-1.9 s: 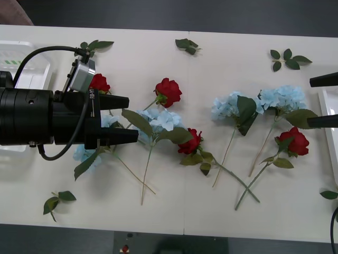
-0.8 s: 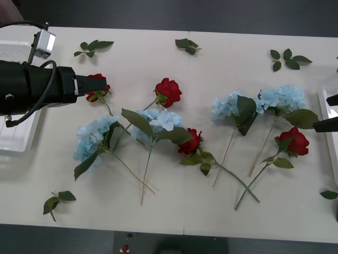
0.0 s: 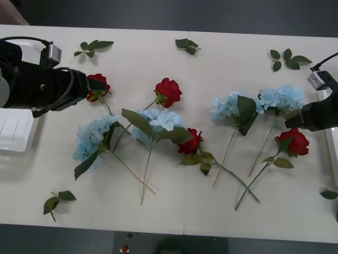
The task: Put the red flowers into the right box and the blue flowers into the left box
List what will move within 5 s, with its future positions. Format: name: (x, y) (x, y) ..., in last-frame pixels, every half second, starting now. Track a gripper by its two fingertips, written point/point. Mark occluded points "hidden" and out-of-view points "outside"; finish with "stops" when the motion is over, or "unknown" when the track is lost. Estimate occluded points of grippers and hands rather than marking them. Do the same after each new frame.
red rose with bare stem: (111, 106) (111, 106) (111, 106) (111, 106) (111, 106) (110, 108) (109, 109) (112, 99) (127, 64) (146, 37) (170, 25)
red rose with bare stem: (151, 108) (151, 108) (151, 108) (151, 108) (151, 108) (151, 108) (151, 108) (153, 106) (162, 93) (176, 85) (184, 95)
red rose with leaves: (276, 160) (276, 160) (276, 160) (276, 161) (277, 162) (277, 162) (277, 161) (278, 155) (273, 152) (269, 150) (269, 150)
blue hydrangea: (280, 118) (280, 118) (280, 118) (280, 118) (280, 118) (279, 120) (277, 115) (280, 103) (278, 105) stops
robot's left gripper: (102, 87)/(78, 100) (98, 85)/(75, 100) (110, 91)/(86, 104) (114, 99)/(89, 107) (118, 105)/(93, 113) (113, 109)/(98, 112) (107, 113)/(107, 113) (107, 101)/(107, 101) (124, 60)/(124, 60) (148, 28)/(147, 28) (172, 8)/(172, 8)
robot's right gripper: (290, 124)/(317, 119) (266, 124)/(293, 124) (260, 128)/(286, 129) (260, 126)/(286, 128) (259, 130)/(282, 130) (273, 129)/(273, 129) (274, 125)/(274, 125) (284, 109)/(284, 109) (281, 104)/(296, 106) (277, 94)/(305, 99) (280, 84)/(299, 90)

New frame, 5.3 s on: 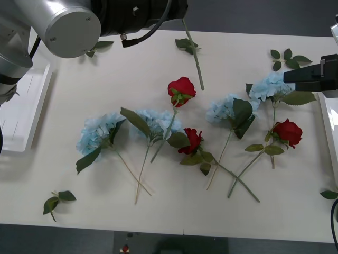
red rose with bare stem: (183, 20) (224, 14) (262, 15) (272, 21) (275, 26) (281, 18) (308, 15) (334, 17) (337, 34) hidden hidden
robot's left gripper: outside outside outside (273, 2)/(272, 3) (273, 2)/(273, 2) outside/(253, 10) outside/(251, 4) outside (143, 82)/(115, 100) (116, 138)/(89, 155) (115, 167)/(86, 181)
robot's right gripper: (286, 76)/(296, 85) (292, 61)/(286, 74) (273, 38)/(264, 61) (259, 44)/(256, 52) (258, 48)/(258, 48) (265, 42)/(265, 43) (298, 45)/(297, 45) outside outside outside outside

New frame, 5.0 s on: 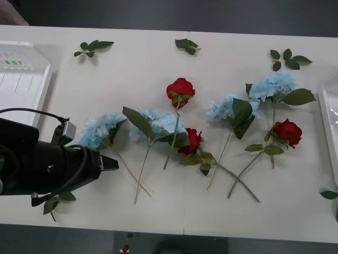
red rose with leaves: (269, 150) (269, 150) (269, 150) (269, 150) (269, 150) (269, 150) (269, 150) (270, 151) (272, 153) (275, 152) (272, 135)
blue hydrangea: (108, 147) (108, 147) (108, 147) (108, 148) (107, 147) (96, 143) (85, 139) (81, 139) stops
blue hydrangea: (276, 107) (276, 107) (276, 107) (276, 107) (276, 107) (276, 107) (276, 107) (276, 107) (276, 106) (277, 99) (283, 77)
robot's left gripper: (115, 167)/(86, 181) (119, 153)/(92, 167) (124, 142)/(97, 153) (121, 143)/(102, 148) (110, 151)/(110, 151) (106, 146)/(106, 146) (64, 83)/(64, 83) (51, 80)/(37, 80) (70, 94)/(37, 87) (69, 147)/(39, 134) (76, 165)/(49, 151)
robot's right gripper: outside outside outside (324, 112)/outside (290, 107)/(317, 108) (274, 113)/(301, 113) (264, 115)/(290, 115) (264, 121)/(290, 119) (271, 121)/(282, 120) (277, 117)/(277, 117) (279, 84)/(279, 84)

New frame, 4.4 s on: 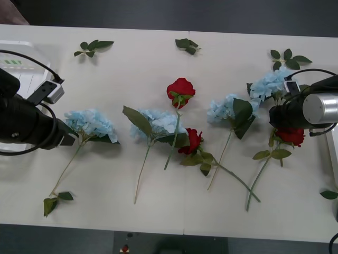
red rose with leaves: (276, 156) (273, 139) (270, 122) (271, 109) (287, 110) (303, 112) (308, 122) (295, 145) (291, 150) stops
blue hydrangea: (82, 141) (82, 141) (82, 141) (82, 139) (83, 133) (84, 126) (65, 102) (15, 52) (4, 56) (3, 73) (3, 83)
blue hydrangea: (276, 104) (282, 82) (287, 60) (294, 42) (305, 42) (316, 42) (314, 57) (292, 92) (286, 99) (284, 99) (283, 99)
robot's left gripper: (70, 140)/(40, 127) (74, 163)/(47, 148) (86, 161)/(61, 148) (90, 155)/(67, 142) (86, 155)/(78, 150) (83, 150)/(83, 149) (75, 117)/(75, 117) (17, 65)/(17, 64) outside outside outside
robot's right gripper: (277, 118)/(277, 118) (282, 90)/(283, 90) (274, 74)/(274, 74) (282, 53)/(282, 53) (296, 29)/(296, 29) (308, 38)/(308, 38) (325, 73)/(325, 73) (326, 81)/(332, 82) (316, 81)/outside (299, 93)/(326, 88) (282, 112)/(307, 106)

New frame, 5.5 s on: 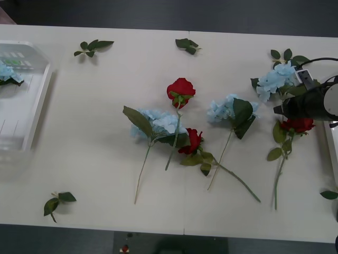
red rose with leaves: (288, 151) (287, 150) (287, 150) (287, 151) (288, 153) (282, 140) (258, 119) (208, 118) stops
blue hydrangea: (152, 143) (152, 143) (152, 143) (152, 143) (152, 143) (152, 143) (152, 143) (149, 138) (122, 116) (72, 84) (4, 56)
blue hydrangea: (283, 99) (283, 99) (283, 99) (281, 99) (280, 99) (281, 76) (284, 44) (283, 35) (268, 30) (238, 19) (192, 12)
robot's left gripper: outside (16, 68)/outside (78, 94)/(46, 86) (128, 131)/(102, 117) (147, 153)/(123, 135) (160, 157)/(137, 140) (156, 158)/(144, 149) (147, 151)/(147, 151) (117, 131)/(117, 131) (61, 102)/(61, 101) outside
robot's right gripper: (277, 109)/(302, 103) (274, 108)/(300, 101) (269, 106)/(294, 100) (273, 109)/(290, 105) (278, 108)/(278, 108) (280, 85)/(280, 85) (274, 55)/(274, 55) (280, 35)/(280, 35) (258, 29)/(258, 29) (232, 11)/(232, 11) (187, 4)/(187, 4)

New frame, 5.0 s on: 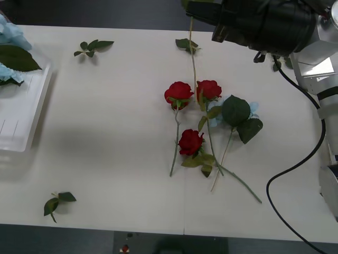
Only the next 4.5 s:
blue hydrangea: (4, 56) hidden hidden (2, 124) (2, 124) (2, 124) hidden hidden hidden hidden
blue hydrangea: (192, 12) (169, 6) (160, 7) (155, 11) stops
robot's left gripper: outside outside outside outside outside (35, 69)/(11, 73) (96, 78)/(80, 80) (165, 81)/(142, 80) (183, 87)/(164, 87) (172, 85)/(172, 85)
robot's right gripper: (187, 4)/(187, 4) outside outside stops

